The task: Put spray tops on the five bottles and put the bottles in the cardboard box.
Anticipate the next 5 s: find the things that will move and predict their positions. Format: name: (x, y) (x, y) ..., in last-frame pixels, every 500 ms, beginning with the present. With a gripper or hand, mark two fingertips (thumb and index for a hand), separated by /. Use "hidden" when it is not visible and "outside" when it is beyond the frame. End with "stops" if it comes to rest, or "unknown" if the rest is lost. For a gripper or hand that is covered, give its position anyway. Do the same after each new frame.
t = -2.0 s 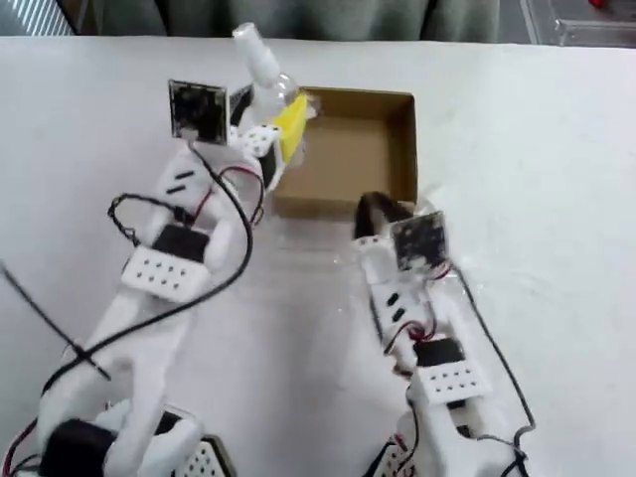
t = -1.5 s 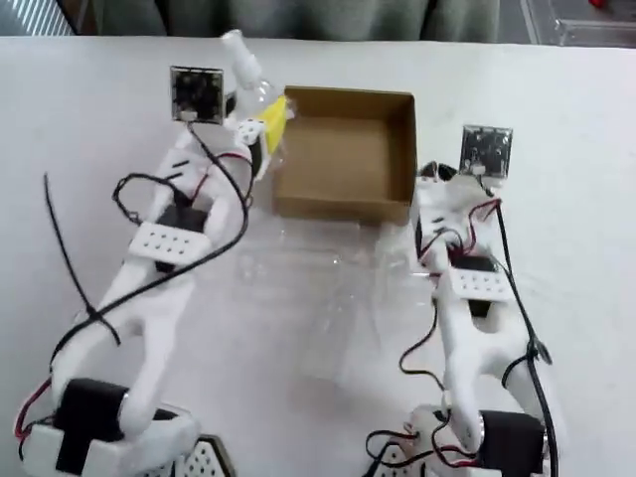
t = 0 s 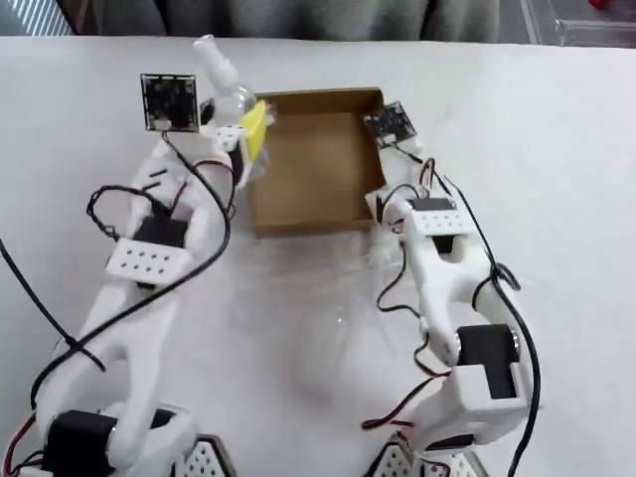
clear bottle with spray top: (235, 105) (235, 105) (235, 105) (235, 105) (235, 105) (235, 94) (235, 91) (235, 91) (235, 92) (239, 94) (248, 102)
cardboard box: (317, 162) (319, 166) (316, 178) (309, 183) (318, 183) (320, 183) (313, 188) (306, 193) stops
clear plastic bottle: (290, 285) (289, 293) (288, 303) (287, 305) (287, 307) (288, 309) stops
clear plastic bottle: (325, 348) (322, 354) (320, 360) (318, 363) (317, 365) (317, 367) (317, 371) (316, 374) stops
clear plastic bottle: (312, 252) (311, 258) (306, 268) (304, 272) (303, 274) (303, 275) (302, 278) stops
white spray top: (384, 253) (383, 256) (376, 273) (374, 276) (372, 280) (371, 283) (370, 286) (370, 289) stops
left gripper: (216, 98)/(264, 100) (216, 98)/(264, 100) (216, 99)/(265, 101) (216, 99)/(264, 101) (216, 99)/(264, 101) (213, 84)/(264, 88) (213, 81)/(263, 84) (213, 81)/(263, 84) (213, 81)/(264, 84) (218, 84)/(268, 87) (231, 95)/(276, 98)
right gripper: (376, 182)/(386, 179) (376, 189)/(386, 186) (376, 190)/(386, 187) (367, 191)/(377, 187) (372, 198)/(382, 193) (373, 200)/(383, 195) (370, 203)/(380, 198) (368, 207)/(378, 202) (371, 207)/(381, 202) (381, 207)/(391, 202) (386, 206)/(396, 201)

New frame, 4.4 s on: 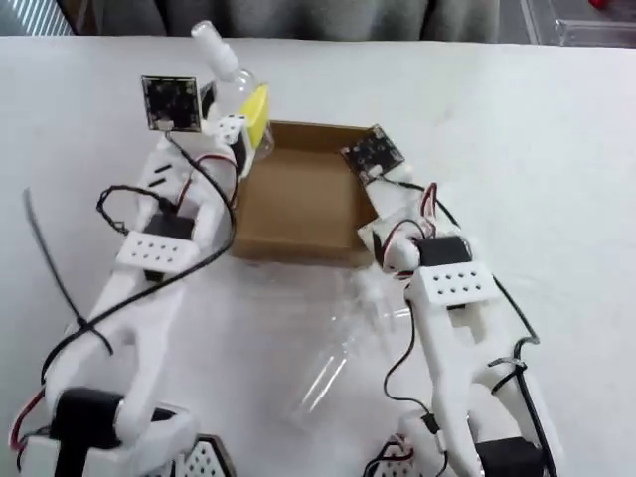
clear bottle with spray top: (237, 92) (246, 101) (255, 108) (260, 111) (262, 114) (263, 121) (265, 127) stops
left gripper: (216, 81)/(266, 84) (228, 93)/(274, 96) (239, 103)/(281, 105) (243, 106)/(284, 109) (244, 107)/(288, 111) (242, 110)/(294, 116) (239, 112)/(301, 121) (236, 124)/(306, 144) (233, 141)/(311, 178) (208, 209)/(286, 244) (195, 268)/(254, 289)
right gripper: (380, 207)/(390, 202) (385, 206)/(395, 201) (390, 206)/(399, 201) (390, 206)/(399, 201) (390, 206)/(399, 201) (390, 206)/(399, 201) (390, 206)/(399, 201) (390, 206)/(399, 201) (390, 207)/(399, 202) (395, 208)/(404, 203) (408, 212)/(417, 208)
human hand: outside outside (206, 474)/(222, 458) (201, 475)/(221, 465) (194, 475)/(217, 470) outside outside outside outside outside outside

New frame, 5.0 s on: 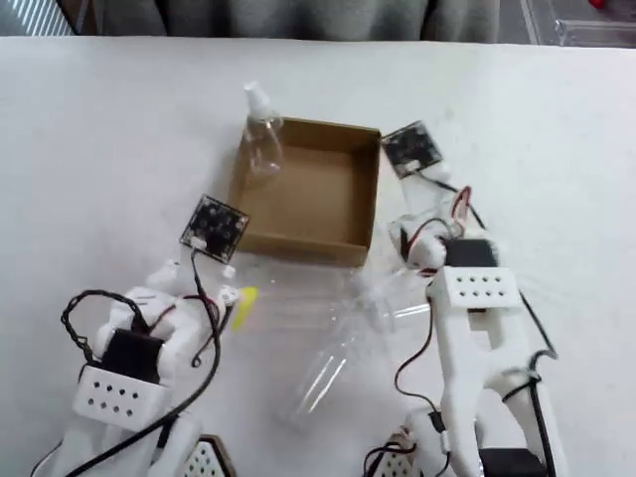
clear plastic bottle: (290, 313) (290, 313) (290, 313) (290, 313) (290, 313) (290, 313) (290, 313) (285, 314) (260, 318) (235, 322) (217, 323)
clear plastic bottle: (314, 378) (314, 378) (314, 378) (314, 378) (314, 378) (314, 378) (314, 378) (310, 382) (302, 396) (293, 409) (293, 409)
left gripper: (195, 268)/(254, 289) (201, 269)/(249, 286) (207, 270)/(243, 282) (238, 280)/(261, 292) (275, 291)/(286, 305) (288, 301)/(291, 324) (311, 298)/(310, 332) (310, 295)/(309, 331) (274, 303)/(276, 342) (238, 311)/(243, 353) (206, 304)/(219, 342)
right gripper: (408, 212)/(417, 208) (451, 274)/(460, 272) (494, 335)/(503, 337) (502, 351)/(511, 353) (501, 355)/(510, 357) stops

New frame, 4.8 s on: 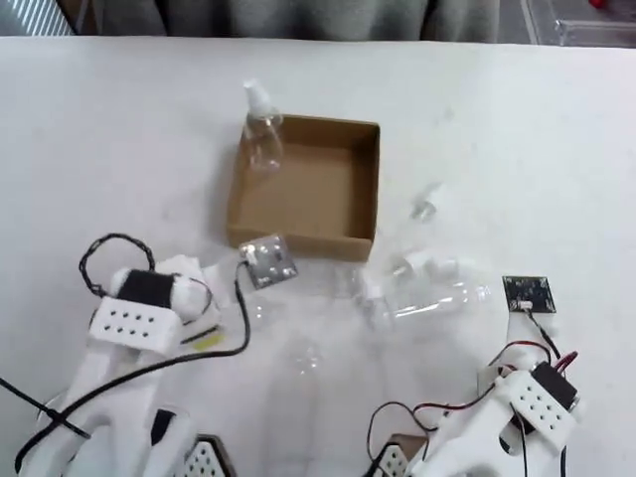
clear plastic bottle: (217, 323) (217, 323) (217, 323) (217, 323) (217, 323) (217, 323) (216, 322) (213, 321) (205, 321) (181, 312) (150, 298)
left gripper: (201, 304)/(214, 342) (216, 305)/(229, 343) (232, 302)/(240, 340) (239, 296)/(246, 340) (238, 288)/(248, 333) (238, 285)/(249, 329) (236, 284)/(247, 331) (228, 292)/(241, 336) (216, 295)/(236, 336) (187, 286)/(219, 316) (142, 279)/(188, 291)
right gripper: (498, 358)/(507, 360) (498, 358)/(507, 360) (498, 358)/(507, 360) (498, 358)/(507, 360) (498, 358)/(507, 360) (498, 358)/(507, 360) (498, 358)/(507, 360) (498, 358)/(507, 360) (499, 358)/(508, 360) (501, 356)/(510, 358) (503, 324)/(515, 327)

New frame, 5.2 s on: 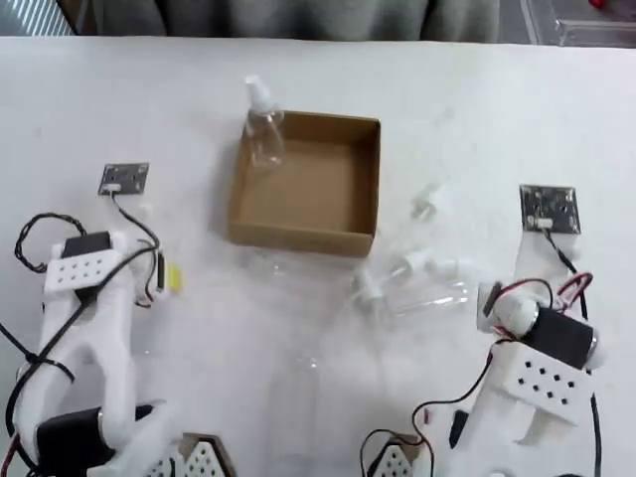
clear plastic bottle: (140, 293) (139, 288) (137, 283) (136, 281) (136, 281) (143, 274) (159, 258) (176, 241) (188, 232) (199, 223) (212, 235)
white spray top: (427, 205) (427, 205) (427, 205) (427, 205) (433, 204) (450, 202) (463, 203) (477, 204) (444, 179) (412, 154) (319, 88)
left gripper: (126, 278)/(177, 282) (123, 275)/(175, 278) (120, 271)/(173, 273) (119, 268)/(170, 268) (119, 268)/(170, 268) (126, 259)/(177, 260) (142, 242)/(198, 245) (159, 225)/(219, 231) (172, 209)/(232, 216) (184, 194)/(245, 202) (197, 205)/(258, 217)
right gripper: (503, 308)/(517, 311) (474, 248)/(497, 254) (444, 189)/(477, 197) (423, 193)/(456, 202) (425, 191)/(451, 201) (445, 186)/(468, 195) (459, 182)/(485, 192) (473, 179)/(502, 188) (435, 154)/(469, 157) (396, 128)/(437, 125) (298, 64)/(346, 54)

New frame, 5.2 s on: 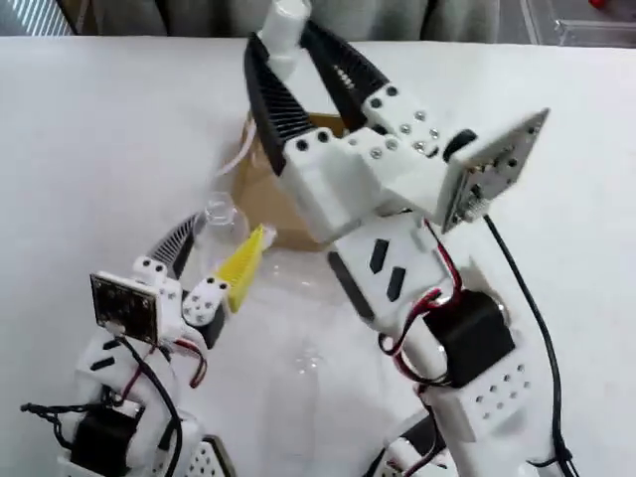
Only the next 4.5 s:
white spray top: (276, 58) (269, 73) (263, 88) (253, 107) (240, 147) (237, 187) (237, 196) (237, 196) (237, 196) (234, 201)
right gripper: (252, 35)/(303, 21) (244, 51)/(292, 35) (236, 67)/(281, 49) (227, 88)/(268, 72) (216, 135)/(253, 120) (218, 179)/(253, 164) (221, 193)/(257, 169) (228, 178)/(240, 170) (237, 142)/(246, 137) (217, 156)/(227, 150)

